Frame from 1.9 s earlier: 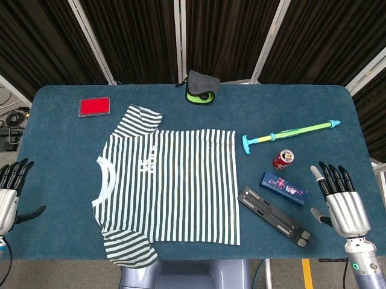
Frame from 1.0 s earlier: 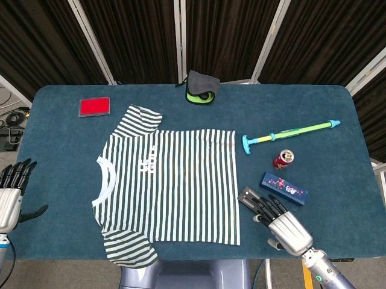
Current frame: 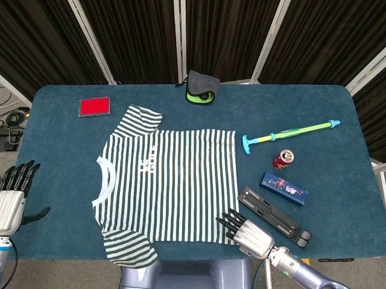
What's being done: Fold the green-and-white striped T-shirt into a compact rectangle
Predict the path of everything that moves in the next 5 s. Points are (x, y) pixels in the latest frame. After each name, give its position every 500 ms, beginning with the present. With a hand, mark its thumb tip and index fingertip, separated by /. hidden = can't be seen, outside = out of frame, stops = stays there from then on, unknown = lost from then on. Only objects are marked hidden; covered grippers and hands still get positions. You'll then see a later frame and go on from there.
left robot hand: (50, 208)/(40, 164) (49, 207)/(39, 164) (49, 208)/(39, 164) (75, 214)/(76, 184) (95, 224)/(103, 206) (101, 239)/(109, 226) (99, 247)/(108, 235) (103, 247)/(113, 237) (105, 246)/(114, 236) (107, 244)/(115, 235) (109, 243)/(116, 236)
right robot hand: (240, 248)/(226, 235) (238, 247)/(225, 234) (233, 242)/(226, 232) (231, 241)/(224, 232) (230, 239)/(222, 231) (229, 237)/(222, 228) stops

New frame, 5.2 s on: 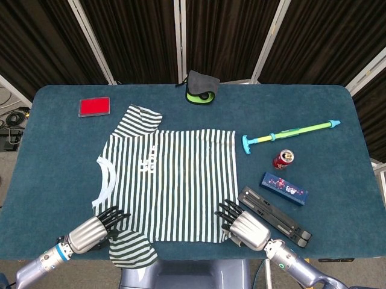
green-and-white striped T-shirt: (166, 185) (166, 185) (166, 190) (165, 199) (166, 208) (166, 212) (167, 215) (168, 217) (168, 215) (168, 210) (167, 198)
left robot hand: (110, 242)/(116, 237) (109, 241)/(115, 236) (106, 253)/(112, 249) (103, 269)/(109, 266) (101, 278)/(109, 275) (102, 284)/(109, 282) (103, 287)/(110, 285) (104, 288)/(111, 287) (105, 279)/(111, 276) (106, 255)/(112, 251) (106, 219)/(112, 214)
right robot hand: (229, 235)/(223, 228) (230, 238)/(223, 231) (231, 248)/(225, 242) (234, 263)/(227, 258) (236, 273)/(230, 268) (239, 280)/(231, 274) (240, 284)/(233, 278) (240, 286)/(233, 281) (238, 276)/(232, 270) (236, 251)/(230, 245) (233, 219)/(227, 213)

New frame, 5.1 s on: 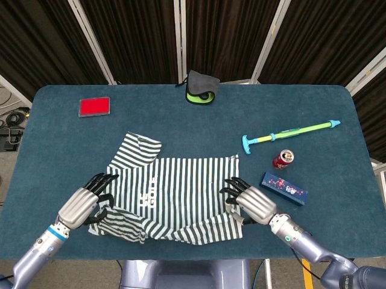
green-and-white striped T-shirt: (166, 195) (166, 188) (167, 184) stops
left robot hand: (106, 211)/(112, 206) (109, 187)/(113, 182) (111, 173)/(115, 168) (113, 166)/(117, 161) (115, 161)/(118, 157) (116, 159)/(119, 156) (116, 158)/(119, 154) (115, 158)/(118, 154) (114, 162)/(114, 138) (106, 159)/(103, 123) (111, 151)/(111, 113)
right robot hand: (233, 213)/(227, 206) (234, 185)/(229, 177) (235, 174)/(231, 165) (235, 170)/(230, 161) (234, 168)/(228, 159) (232, 168)/(221, 146) (235, 164)/(224, 135) (236, 167)/(222, 134) (250, 177)/(238, 144) (272, 188)/(266, 149) (293, 196)/(293, 154)

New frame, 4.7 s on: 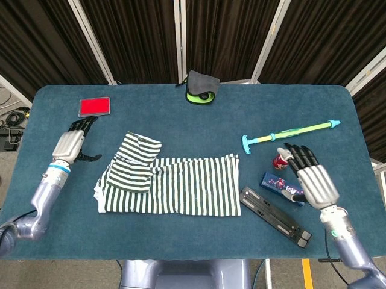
left robot hand: (101, 156)/(98, 117) (118, 147)/(119, 110) (139, 149)/(145, 114) (168, 165)/(181, 129) (172, 171)/(186, 138) (171, 167)/(182, 135) (171, 166)/(180, 134) (171, 163)/(179, 130) (163, 156)/(170, 122) (151, 148)/(157, 118) (145, 147)/(149, 126)
right robot hand: (283, 192)/(278, 149) (300, 199)/(303, 157) (309, 194)/(315, 153) (309, 194)/(315, 152) (310, 194)/(316, 152) stops

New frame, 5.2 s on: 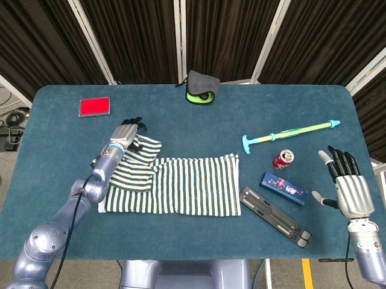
left robot hand: (142, 146)/(146, 129) (140, 148)/(143, 136) (139, 148)/(141, 141) (140, 149)/(140, 143) (138, 153)/(138, 147) (133, 161)/(133, 156) (125, 173)/(125, 168) (120, 180)/(127, 162) (113, 180)/(129, 146) (100, 173)/(117, 143) (98, 178)/(119, 156)
right robot hand: (312, 192)/(320, 151) (312, 192)/(319, 152) (312, 192)/(318, 152) (312, 192)/(318, 153) (310, 193)/(316, 154) (309, 195)/(313, 156) stops

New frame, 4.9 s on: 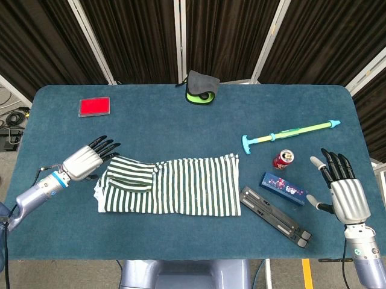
green-and-white striped T-shirt: (169, 186) (169, 186) (169, 186) (169, 186) (169, 186) (171, 186) (171, 187) (170, 187) (160, 185) (135, 182) (129, 181)
left robot hand: (98, 176)/(119, 154) (100, 183)/(119, 162) (101, 184)/(119, 165) (97, 184)/(118, 163) (101, 185)/(121, 166) (106, 182)/(121, 170) (110, 182)/(120, 174) (109, 182)/(117, 174) (95, 181)/(105, 171) (73, 176)/(83, 165) (79, 170)/(88, 161)

